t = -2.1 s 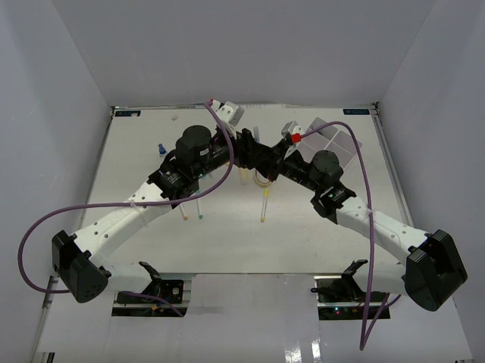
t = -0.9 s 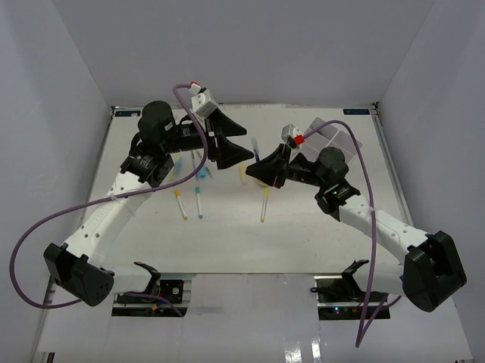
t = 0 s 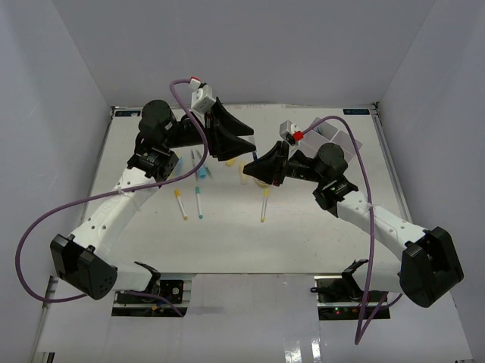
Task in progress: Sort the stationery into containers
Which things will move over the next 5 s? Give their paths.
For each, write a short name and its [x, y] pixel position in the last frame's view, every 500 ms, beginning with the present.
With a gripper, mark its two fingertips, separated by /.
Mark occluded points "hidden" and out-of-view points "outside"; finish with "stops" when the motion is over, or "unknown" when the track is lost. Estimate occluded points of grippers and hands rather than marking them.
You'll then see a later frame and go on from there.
blue pen with clear cap: [255, 154] [254, 154] [253, 154] [251, 155] [249, 157] [248, 154] [247, 149] [245, 145] [244, 142] [243, 134] [245, 141]
robot's left gripper: [254, 131]/[256, 146] [258, 136]/[260, 145] [259, 142]/[260, 145] [256, 148]/[257, 150] [253, 147]/[254, 150] [252, 143]/[253, 146] [252, 138]/[254, 141] [251, 135]/[253, 137] [249, 136]/[251, 139] [251, 140]/[252, 142] [250, 157]/[252, 159]
robot's right gripper: [243, 169]/[243, 167] [243, 169]/[243, 167] [242, 170]/[243, 168] [240, 174]/[240, 173] [238, 172]/[239, 171] [237, 169]/[237, 167] [237, 163]/[237, 161] [236, 159]/[236, 158] [235, 157]/[235, 155] [235, 149]/[235, 148] [240, 162]/[240, 160]

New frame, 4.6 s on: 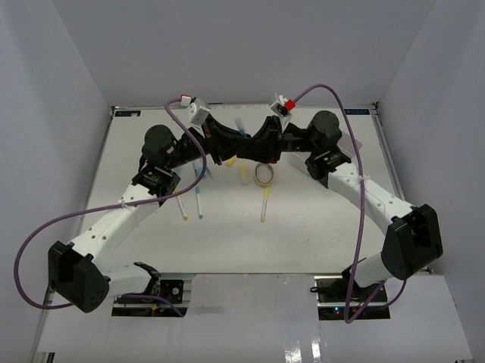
blue pen with clear cap: [244, 134] [246, 143] [254, 143] [271, 128] [272, 134] [272, 135] [272, 135] [271, 134] [268, 133] [266, 131] [267, 129]
robot's left gripper: [253, 142]/[254, 144] [249, 160]/[251, 164] [248, 162]/[251, 168] [237, 163]/[243, 170] [239, 120]/[246, 131] [250, 109]/[255, 122] [267, 112]/[272, 122] [277, 118]/[278, 119] [274, 120]/[274, 121] [271, 119]/[271, 121] [274, 117]/[275, 118]
robot's right gripper: [237, 151]/[236, 149] [241, 160]/[241, 159] [242, 162]/[242, 160] [260, 139]/[260, 137] [260, 145]/[260, 144] [260, 147]/[260, 145] [259, 148]/[259, 147] [259, 148]/[259, 146] [257, 147]/[257, 145] [254, 145]/[255, 143] [256, 142]/[256, 140]

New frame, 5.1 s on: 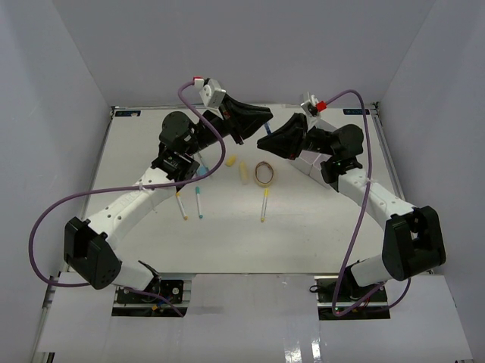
blue pen with clear cap: [268, 129] [269, 131] [270, 133] [271, 142] [272, 150] [271, 165] [269, 172] [268, 167] [282, 148] [304, 128] [319, 117]
robot's left gripper: [274, 118]/[275, 119] [274, 122]/[275, 124] [276, 122]/[277, 124] [280, 136]/[281, 137] [280, 139]/[281, 140] [279, 150]/[280, 151] [278, 150]/[279, 151] [275, 149]/[277, 150] [282, 130]/[284, 131] [310, 111]/[311, 112] [320, 102]/[321, 104]
robot's right gripper: [257, 142]/[257, 141] [258, 146]/[258, 145] [259, 149]/[259, 147] [260, 163]/[260, 162] [261, 166]/[261, 164] [263, 162]/[263, 158] [263, 165]/[264, 156] [267, 174]/[276, 156] [290, 175]/[311, 164] [316, 175]/[340, 172] [318, 178]/[342, 177]

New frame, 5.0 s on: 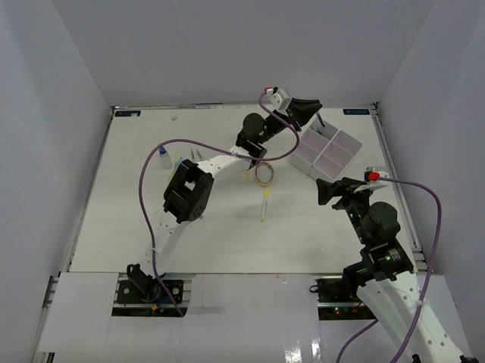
blue pen with clear cap: [319, 116] [320, 121] [316, 127] [319, 131] stops
white marker with orange cap: hidden [181, 205] [181, 205] [181, 205] [181, 205] [181, 205] [181, 205] [182, 205] [191, 194] [211, 167] [221, 166]
robot's left gripper: [320, 103]/[321, 104] [320, 107]/[321, 108] [316, 114]/[318, 115] [308, 113]/[323, 126] [279, 96]/[300, 108] [203, 159]/[227, 157] [172, 196]/[190, 189] [178, 205]/[184, 203] [186, 198]/[187, 198] [219, 167]/[220, 168] [226, 165]/[226, 166]
robot's right gripper: [318, 179]/[342, 177] [319, 181]/[343, 180] [315, 185]/[338, 182] [313, 186]/[337, 182] [310, 188]/[333, 183] [299, 191]/[320, 185] [295, 197]/[316, 191] [295, 201]/[316, 194] [288, 204]/[308, 196] [263, 170]/[277, 160] [225, 161]/[236, 152]

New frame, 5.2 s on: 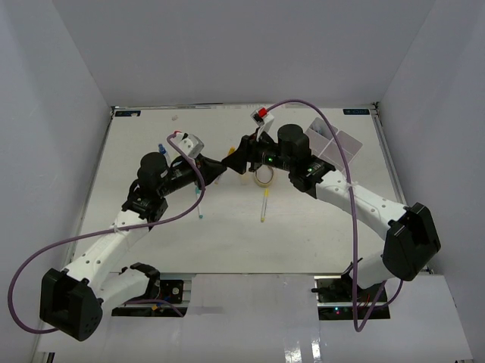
white marker with orange cap: [224, 166] [233, 164] [270, 154] hidden hidden hidden [300, 155] [300, 155] [300, 155] hidden hidden
white marker with teal cap: [199, 203] [199, 203] [199, 203] [199, 203] [199, 203] [199, 203] [199, 203] [209, 198] [229, 178] [232, 173] hidden
robot's left gripper: [225, 165]/[226, 166] [225, 166]/[226, 167] [199, 162]/[220, 165] [176, 176]/[198, 172] [179, 184]/[200, 179] [184, 198]/[205, 191] [195, 203]/[200, 202] [212, 192]/[212, 192] [231, 181]/[231, 181] [235, 174]/[235, 174] [220, 166]/[239, 176]
robot's right gripper: [222, 161]/[231, 155] [220, 156]/[222, 155] [283, 138]/[286, 137] [306, 136]/[309, 136] [298, 141]/[309, 139] [300, 136]/[323, 132] [292, 163]/[312, 157] [263, 182]/[277, 173] [234, 167]/[247, 159] [228, 164]/[230, 163] [262, 145]/[264, 145]

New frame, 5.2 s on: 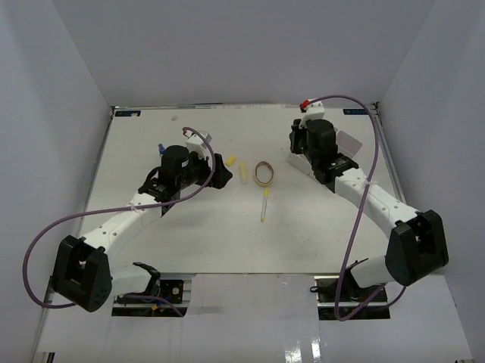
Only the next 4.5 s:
white marker with yellow cap: [264, 205] [264, 205] [264, 205] [264, 205] [260, 205] [255, 203] [259, 195] [266, 185] [279, 175] hidden
robot's left gripper: [211, 168]/[231, 174] [201, 171]/[222, 173] [212, 179]/[233, 179] [247, 198]/[270, 202] [256, 203]/[263, 204] [250, 210]/[250, 210] [266, 191]/[266, 191] [270, 186]/[270, 186] [233, 174]/[255, 180] [197, 169]/[219, 168]
robot's right gripper: [290, 135]/[293, 135] [303, 140]/[307, 140] [300, 134]/[326, 131] [314, 168]/[340, 167] [311, 176]/[336, 176] [292, 184]/[314, 180] [272, 179]/[288, 174] [268, 176]/[271, 175] [282, 160]/[285, 160] [312, 135]/[315, 135]

